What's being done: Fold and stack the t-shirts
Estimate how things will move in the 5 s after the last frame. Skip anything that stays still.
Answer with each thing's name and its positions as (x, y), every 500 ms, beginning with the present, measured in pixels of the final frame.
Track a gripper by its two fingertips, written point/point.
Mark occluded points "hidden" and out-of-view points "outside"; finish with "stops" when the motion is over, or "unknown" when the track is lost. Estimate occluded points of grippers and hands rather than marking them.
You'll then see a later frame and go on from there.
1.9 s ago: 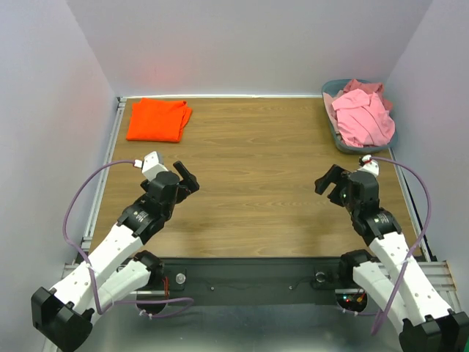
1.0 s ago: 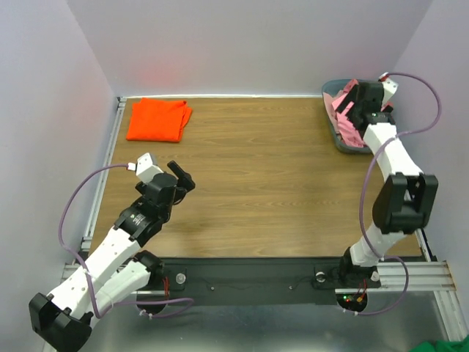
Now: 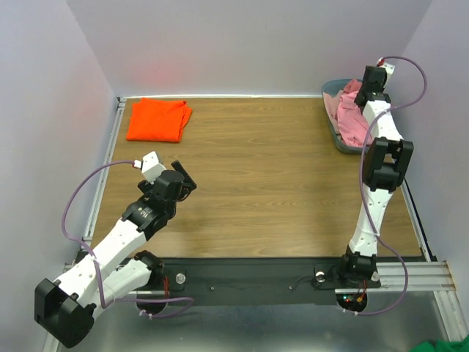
pink t-shirt: (363, 118) (343, 116) (324, 115) (280, 145) (268, 165) (275, 171) (280, 173) (282, 175) (260, 155) (253, 150) (243, 142)
robot's left gripper: (165, 189)/(187, 176) (165, 188)/(187, 175) (168, 188)/(188, 174) (164, 191)/(183, 176) (175, 192)/(194, 178) (211, 197)/(229, 189) (232, 195)/(240, 192) (231, 189)/(231, 189) (171, 130)/(171, 130) (77, 109)/(77, 109) (137, 85)/(137, 85)
robot's right gripper: (368, 101)/(368, 101) (382, 75)/(382, 75) (340, 28)/(340, 28) (289, 72)/(289, 72) (274, 114)/(274, 114) (333, 148)/(333, 148) (340, 149)/(340, 149) (345, 150)/(345, 150) (371, 109)/(371, 109) (419, 83)/(419, 83) (367, 66)/(367, 66)

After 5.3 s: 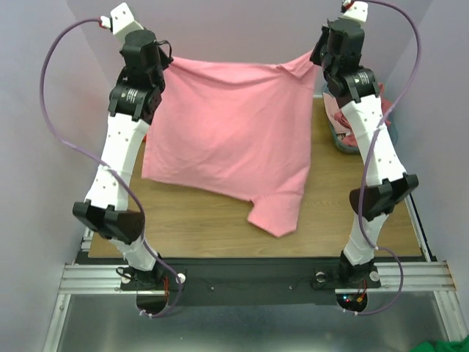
pink t-shirt: (235, 135) (259, 60) (256, 139) (256, 175) (256, 171) (256, 166) stops
robot's left gripper: (151, 51)/(151, 51) (144, 75)/(144, 75) (177, 185)/(177, 185) (183, 205)/(183, 205) (182, 201)/(182, 201) (180, 187)/(180, 187) (178, 179)/(178, 179) (166, 180)/(183, 164) (164, 187)/(181, 169) (162, 188)/(180, 170) (177, 183)/(195, 168)
robot's right gripper: (325, 44)/(325, 44) (360, 48)/(360, 48) (321, 190)/(321, 190) (319, 212)/(319, 212) (326, 208)/(326, 208) (325, 189)/(325, 189) (318, 170)/(318, 170) (300, 155)/(319, 165) (283, 171)/(302, 181) (277, 142)/(296, 151) (289, 172)/(310, 180)

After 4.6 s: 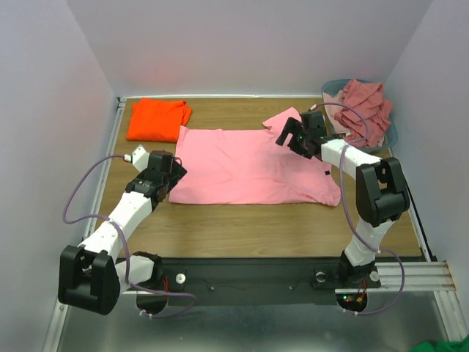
pink t-shirt: (256, 164) (257, 165) (258, 171) (259, 184) stops
robot's left gripper: (162, 188)/(180, 170) (181, 185)/(199, 170) (187, 199)/(204, 185) (186, 223)/(202, 205) (180, 229)/(197, 210) (169, 167)/(187, 149) (175, 145)/(187, 136) (179, 150)/(186, 145) (181, 148)/(181, 148) stops
robot's right gripper: (279, 141)/(298, 151) (290, 178)/(311, 187) (297, 197)/(316, 209) (303, 208)/(320, 222) (303, 205)/(321, 219) (304, 170)/(325, 183) (297, 158)/(319, 169) (294, 150)/(316, 159) (285, 112)/(307, 119) (290, 123)/(308, 126) (300, 131)/(303, 131)

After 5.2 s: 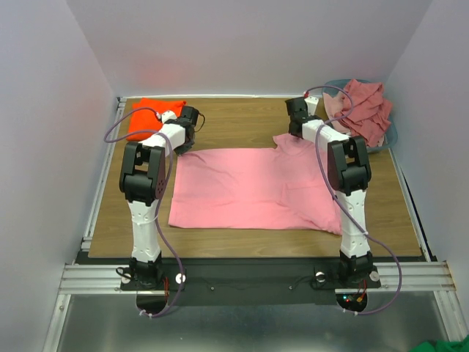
pink t-shirt: (259, 186) (259, 187) (259, 197) (259, 200) (259, 201) (259, 201) (257, 203) (254, 210) (253, 211) (253, 206) (243, 182)
robot's left gripper: (180, 152)/(181, 152) (183, 157)/(183, 157) (178, 169)/(178, 169) (176, 179)/(176, 178) (159, 191)/(177, 176) (177, 176)/(196, 162) (184, 184)/(203, 173) (181, 185)/(201, 173) (178, 186)/(198, 174) (177, 189)/(197, 177) (190, 201)/(211, 191)
robot's right gripper: (303, 131)/(303, 131) (314, 140)/(314, 140) (320, 165)/(320, 165) (326, 186)/(326, 186) (311, 200)/(331, 212) (295, 190)/(316, 199) (277, 195)/(296, 201) (272, 220)/(287, 222) (273, 223)/(285, 222) (289, 202)/(310, 211) (257, 145)/(276, 148)

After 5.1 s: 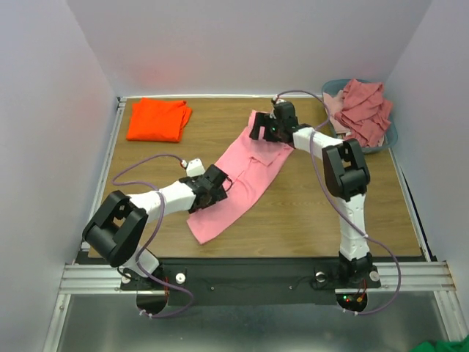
pink t-shirt: (240, 177) (251, 173) (251, 175) (251, 175) (251, 175) (251, 175) (251, 171) (250, 158) (249, 150) (249, 146) (249, 146)
robot's left gripper: (199, 206)/(220, 196) (245, 229)/(268, 221) (244, 230)/(269, 222) (199, 239)/(222, 229) (223, 238)/(227, 237) (227, 238)/(227, 238) (228, 236)/(228, 236) (230, 193)/(230, 193) (226, 164)/(226, 164) (222, 151)/(227, 149) (204, 163)/(226, 154)
robot's right gripper: (249, 137)/(268, 138) (232, 121)/(246, 121) (235, 118)/(250, 119) (275, 176)/(296, 181) (282, 214)/(300, 220) (274, 233)/(288, 237) (281, 231)/(281, 231) (275, 191)/(275, 191) (275, 159)/(275, 159) (277, 150)/(277, 150) (262, 156)/(283, 159)

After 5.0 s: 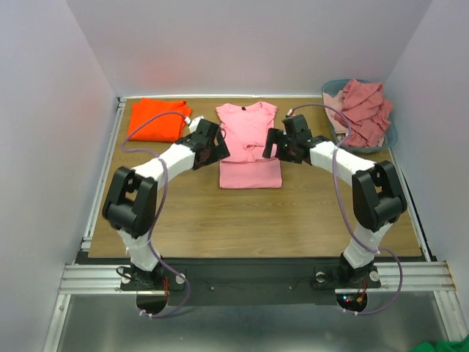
pink t-shirt: (249, 146) (249, 145) (248, 144) (248, 144) (248, 144) (248, 144) (252, 163) (255, 186) (254, 174) (255, 167) (253, 161)
robot's left gripper: (204, 163)/(226, 154) (188, 201)/(209, 191) (186, 198)/(207, 187) (197, 199)/(217, 189) (220, 185)/(227, 182) (225, 180)/(225, 180) (229, 210)/(229, 210) (236, 223)/(236, 223) (226, 180)/(226, 180) (221, 154)/(221, 154) (218, 145)/(218, 145)
robot's right gripper: (262, 156)/(283, 159) (236, 164)/(255, 164) (234, 134)/(255, 133) (263, 152)/(285, 156) (271, 185)/(289, 191) (272, 182)/(275, 183) (282, 208)/(282, 208) (293, 219)/(293, 219) (294, 172)/(294, 172) (287, 143)/(287, 143) (278, 136)/(278, 136)

